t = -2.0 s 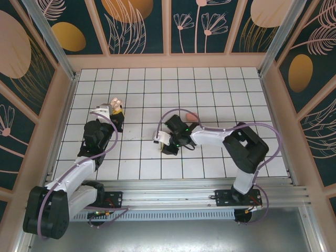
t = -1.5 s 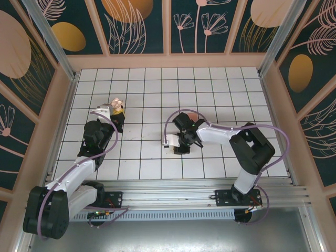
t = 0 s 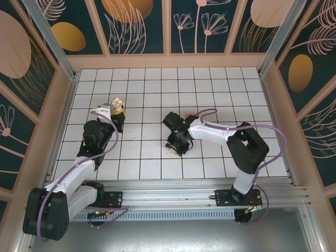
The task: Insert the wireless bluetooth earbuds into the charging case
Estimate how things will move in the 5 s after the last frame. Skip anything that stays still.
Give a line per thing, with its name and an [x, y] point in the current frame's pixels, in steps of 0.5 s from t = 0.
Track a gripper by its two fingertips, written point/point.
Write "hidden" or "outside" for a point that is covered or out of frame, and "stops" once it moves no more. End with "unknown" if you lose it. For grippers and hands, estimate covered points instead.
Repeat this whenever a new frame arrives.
pale pink charging case: [118, 104] [118, 104] [118, 104] [118, 104] [118, 104] [118, 104] [118, 104] [118, 104] [120, 105] [123, 106] [128, 107]
pale pink earbud: [170, 152] [170, 151] [170, 150] [171, 149] [176, 151] [179, 151] [180, 150] [180, 150] [180, 150] hidden hidden
robot's left gripper: [120, 109]/[122, 110] [120, 109]/[122, 110] [120, 110]/[122, 110] [120, 110]/[122, 110] [120, 110]/[122, 110] [120, 111]/[122, 111] [120, 111]/[122, 111] [120, 110]/[122, 111] [120, 110]/[122, 111] [120, 110]/[122, 111] [129, 113]/[131, 114]
robot's right gripper: [171, 149]/[176, 153] [175, 149]/[179, 152] [174, 149]/[178, 152] [170, 146]/[174, 147] [178, 149]/[181, 149] [175, 147]/[182, 145] [178, 141]/[185, 144] [177, 146]/[182, 149] [179, 149]/[183, 151] [180, 150]/[183, 151] [177, 125]/[179, 126]

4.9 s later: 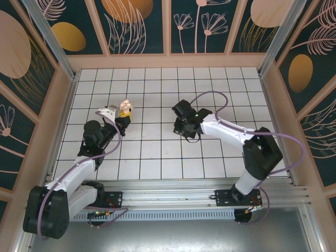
pale pink charging case: [126, 107] [136, 108] [144, 111] stops
robot's left gripper: [127, 112]/[129, 113] [137, 112]/[139, 113] [145, 116]/[146, 118] [144, 115]/[145, 117] [143, 114]/[144, 116] [144, 115]/[145, 117] [145, 116]/[146, 118] stops
robot's right gripper: [179, 131]/[181, 132] [170, 107]/[173, 106] [150, 105]/[152, 104] [143, 109]/[145, 107] [143, 108]/[146, 107] [141, 110]/[144, 108] [141, 111]/[143, 109] [141, 112]/[144, 110] [142, 112]/[145, 110] [141, 113]/[146, 109] [143, 111]/[150, 106]

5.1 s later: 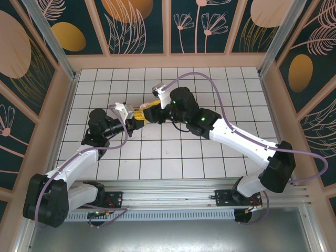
pale pink charging case: [146, 110] [146, 110] [146, 110] [145, 109] [145, 109] [145, 109] [145, 109] [147, 114] [149, 119] stops
robot's left gripper: [147, 114]/[148, 116] [147, 114]/[148, 116] [147, 114]/[148, 116] [146, 113]/[147, 115] [145, 112]/[147, 114] [145, 113]/[147, 114] [145, 113]/[147, 115] [147, 117]/[148, 119] [149, 122]/[150, 124] stops
robot's right gripper: [144, 110]/[151, 105] [146, 109]/[152, 105] [144, 110]/[150, 107] [144, 108]/[149, 105] [140, 106]/[146, 104] [142, 108]/[147, 106] [143, 109]/[146, 107] [145, 113]/[147, 111] [147, 118]/[148, 116] [145, 120]/[148, 116] [145, 118]/[148, 113]

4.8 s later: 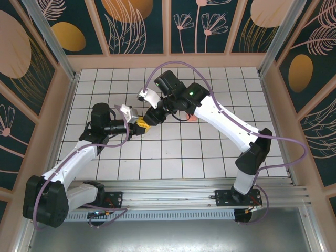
robot's right gripper: [145, 120]/[148, 115] [146, 116]/[150, 109] [150, 118]/[154, 113] [150, 120]/[153, 116] [150, 119]/[153, 116] [153, 115]/[156, 113] [153, 114]/[156, 111] [147, 112]/[150, 110] [148, 115]/[149, 114] [148, 117]/[149, 116] [150, 113]/[156, 108]

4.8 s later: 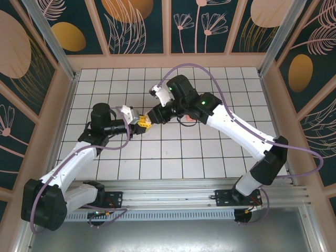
pale pink charging case: [150, 118] [151, 117] [151, 115] [154, 112] [165, 105] [171, 117] stops
robot's left gripper: [150, 122]/[151, 124] [150, 121]/[151, 123] [149, 119]/[150, 121] [153, 117]/[154, 119] [164, 110]/[166, 110] [171, 121]/[173, 121] [166, 123]/[172, 121] [139, 109]/[154, 105] [88, 112]/[106, 105] [85, 121]/[103, 115] [85, 118]/[103, 112]
robot's right gripper: [148, 117]/[152, 114] [151, 108]/[159, 102] [147, 115]/[152, 111] [176, 107]/[184, 106] [194, 118]/[203, 122] [198, 121]/[206, 125] [200, 120]/[208, 125] [207, 116]/[220, 123] [226, 116]/[244, 121] [224, 118]/[242, 120] [226, 113]/[243, 114]

